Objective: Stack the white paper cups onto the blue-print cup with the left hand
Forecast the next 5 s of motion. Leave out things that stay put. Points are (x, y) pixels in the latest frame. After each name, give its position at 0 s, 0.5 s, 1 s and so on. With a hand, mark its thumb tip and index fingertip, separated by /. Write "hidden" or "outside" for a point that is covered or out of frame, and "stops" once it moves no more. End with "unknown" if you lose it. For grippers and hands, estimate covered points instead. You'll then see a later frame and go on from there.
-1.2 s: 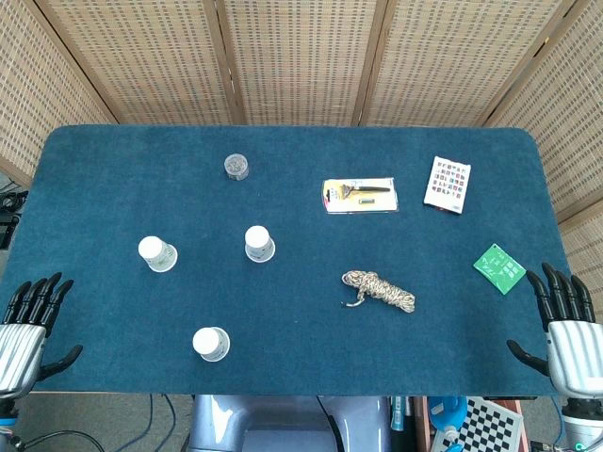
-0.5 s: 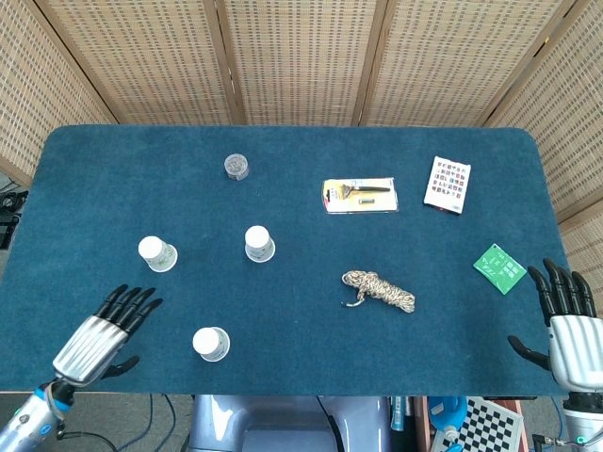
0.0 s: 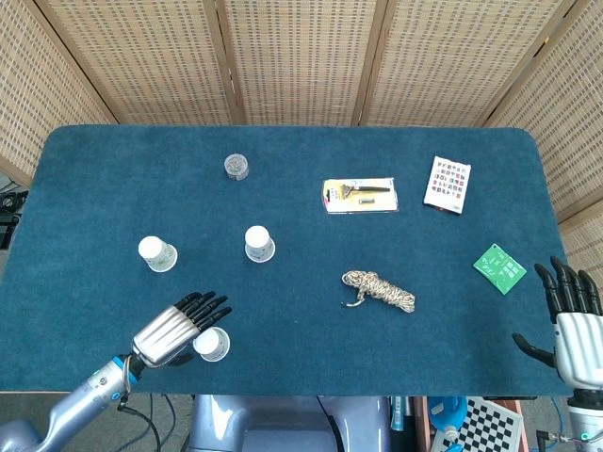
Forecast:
white paper cup: (211, 344) (211, 344) (221, 307) (240, 260) (258, 235) (261, 236) (259, 242) stops
white paper cup: (158, 254) (158, 254) (158, 254) (158, 254) (158, 254) (158, 254) (158, 254) (158, 254) (158, 254) (159, 252) (166, 242)
left robot hand: (192, 356)/(231, 309) (199, 354)/(221, 323) (209, 320)/(225, 290) (230, 273)/(243, 243) (250, 247)/(259, 216) (253, 243)/(265, 202) (250, 246)/(268, 186) (182, 258)/(193, 197) (151, 266)/(159, 209) (155, 264)/(159, 231) (162, 253)/(165, 226)
right robot hand: (514, 335)/(536, 265) (514, 334)/(537, 265) (512, 332)/(533, 263) (517, 328)/(540, 258) (530, 322)/(558, 252) (537, 319)/(568, 250) (538, 318)/(570, 250) (534, 320)/(565, 251) stops

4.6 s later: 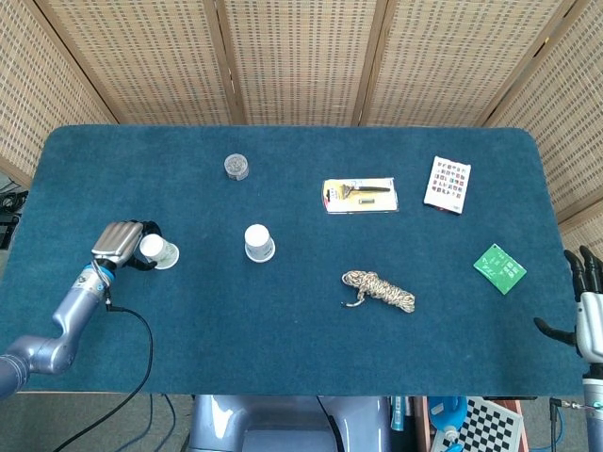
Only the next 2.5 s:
white paper cup: (159, 251) (168, 239) (227, 223) (248, 230) (256, 231) (258, 239)
left robot hand: (156, 263)/(160, 235) (164, 250)/(167, 224) (223, 235)/(228, 207) (243, 242)/(249, 214) (251, 245)/(261, 207) (234, 236)/(243, 170)

